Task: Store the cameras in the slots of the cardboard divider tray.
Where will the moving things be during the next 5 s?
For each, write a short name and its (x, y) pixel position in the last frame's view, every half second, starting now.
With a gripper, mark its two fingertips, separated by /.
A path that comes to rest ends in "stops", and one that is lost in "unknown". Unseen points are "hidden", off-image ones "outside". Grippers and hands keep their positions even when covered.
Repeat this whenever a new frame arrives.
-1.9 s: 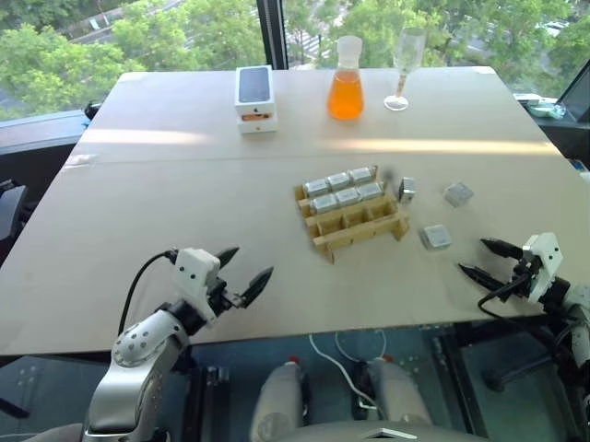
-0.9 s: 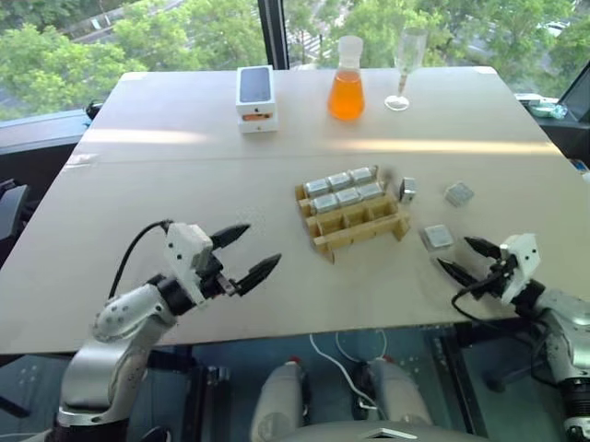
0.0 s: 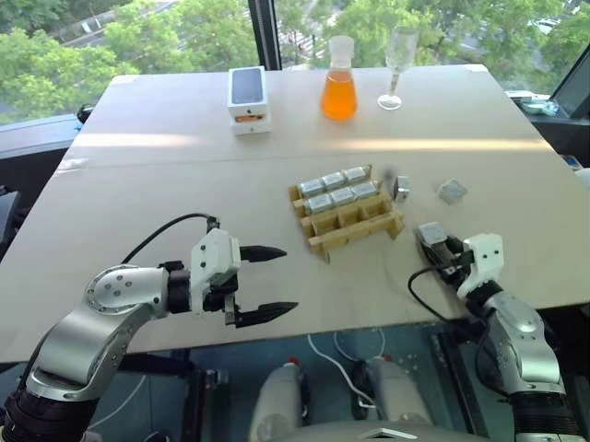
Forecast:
small silver camera: (431, 235) (436, 209) (357, 223) (339, 232) (343, 233) (337, 215) (334, 214) (331, 217) (327, 219) (325, 220) (322, 220)
left gripper: (288, 253)/(299, 303) (296, 213)/(311, 257) (331, 198)/(343, 237) (337, 206)/(346, 239) (337, 218)/(348, 236) (332, 202)/(343, 219) (329, 201)/(339, 218) (327, 206)/(337, 222) (331, 198)/(342, 224) (309, 196)/(325, 225) (283, 215)/(299, 248)
right gripper: (442, 234)/(419, 240) (445, 199)/(430, 224) (357, 212)/(365, 238) (336, 222)/(348, 243) (336, 215)/(347, 249) (406, 222)/(390, 267) (433, 247)/(420, 292) (441, 250)/(426, 294) (441, 241)/(423, 282) (441, 195)/(410, 213) (457, 182)/(432, 188)

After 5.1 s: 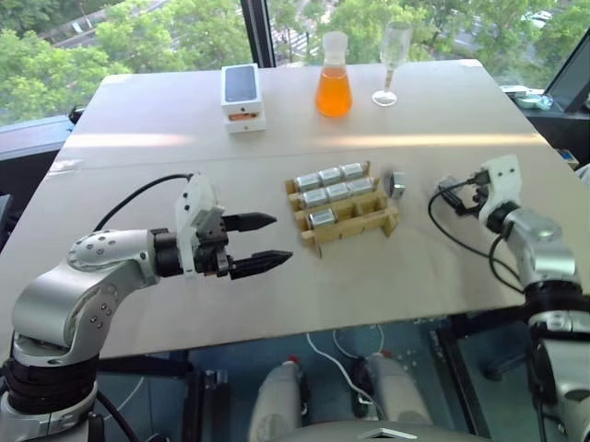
small silver camera: (448, 189) (445, 188) (441, 187) (410, 172) (358, 199) (346, 207) (346, 203) (347, 200) (350, 204) (350, 208) (347, 209)
left gripper: (277, 219)/(293, 254) (277, 208)/(295, 244) (279, 199)/(296, 241) (294, 168)/(311, 201) (338, 177)/(351, 205) (349, 184)/(359, 209) (348, 183)/(359, 201) (348, 181)/(359, 195) (354, 186)/(363, 201) (355, 191)/(365, 212) (337, 187)/(353, 215)
right gripper: (461, 181)/(438, 186) (455, 184)/(433, 196) (450, 185)/(432, 195) (417, 160)/(408, 186) (359, 184)/(364, 209) (363, 205)/(365, 231) (394, 221)/(383, 251) (421, 238)/(400, 271) (425, 241)/(403, 279) (428, 237)/(406, 276) (427, 212)/(400, 239)

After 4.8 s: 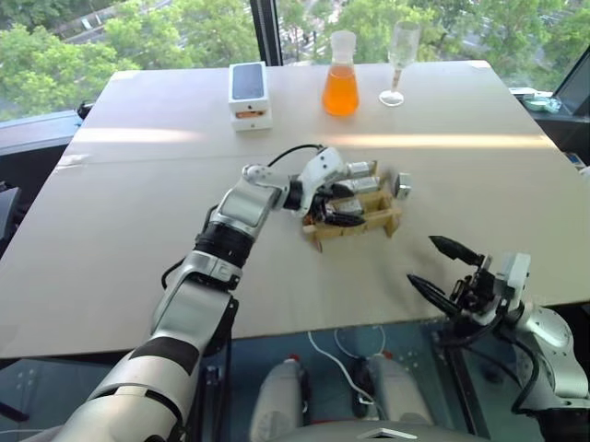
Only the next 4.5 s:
small silver camera: (403, 186) (397, 184) (398, 184) (398, 184) (390, 188) (377, 193) (368, 201) (368, 202) stops
left gripper: (355, 193)/(366, 221) (311, 178)/(334, 206) (299, 187)/(322, 221) (288, 195)/(309, 236) (284, 198)/(306, 240) (281, 200)/(302, 242) (277, 204)/(298, 247) stops
right gripper: (429, 236)/(407, 274) (425, 177)/(391, 187) (417, 178)/(390, 184) (410, 180)/(390, 181) (398, 182)/(382, 187) (381, 184)/(368, 199) (368, 188)/(359, 210) (368, 189)/(360, 211) (362, 190)/(365, 217) (386, 168)/(384, 208)

